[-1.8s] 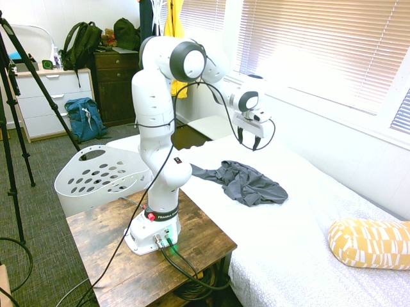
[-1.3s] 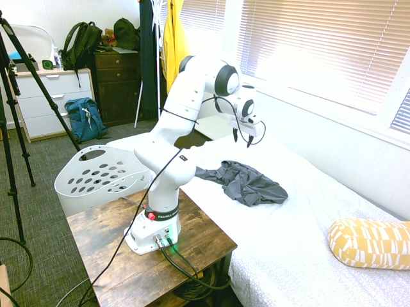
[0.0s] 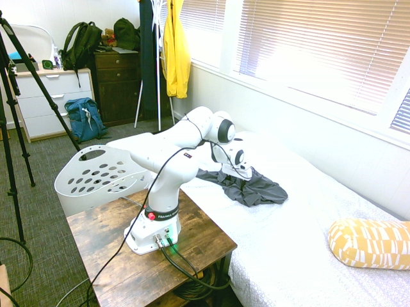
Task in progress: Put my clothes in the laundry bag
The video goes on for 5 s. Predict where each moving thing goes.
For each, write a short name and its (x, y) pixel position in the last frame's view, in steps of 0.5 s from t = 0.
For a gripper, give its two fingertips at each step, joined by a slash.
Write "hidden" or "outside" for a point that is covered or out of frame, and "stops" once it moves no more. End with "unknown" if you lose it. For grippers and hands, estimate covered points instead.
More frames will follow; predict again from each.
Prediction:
dark gray garment: (245, 184) (245, 184) (245, 184) (245, 185) (239, 173) (223, 150) (186, 128) (150, 140) (125, 159) (123, 169) (139, 185)
gripper: (242, 189)/(232, 185) (240, 189)/(231, 185) (235, 188)/(231, 186) (233, 188)/(232, 187) (233, 162)/(233, 161) (222, 106)/(221, 105) (175, 71)/(174, 71) (135, 82)/(134, 82) (113, 121)/(112, 121) (107, 139)/(107, 139) (113, 138)/(106, 138)

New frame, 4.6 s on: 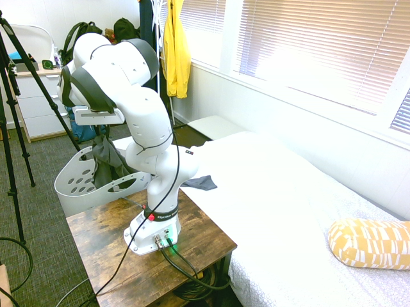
dark gray garment: (123, 170) (143, 189) (144, 191) (144, 191) (144, 191) (144, 191) (144, 191) (144, 191) (144, 188) (145, 182) (134, 169)
gripper: (108, 139)/(107, 139) (119, 136)/(111, 136) (163, 128)/(150, 126) (174, 159)/(163, 155) (175, 165)/(167, 162) (169, 173)/(161, 170) (166, 174)/(158, 170) (165, 176)/(159, 172) (160, 173)/(158, 171) (168, 156)/(168, 156) (143, 118)/(143, 118)

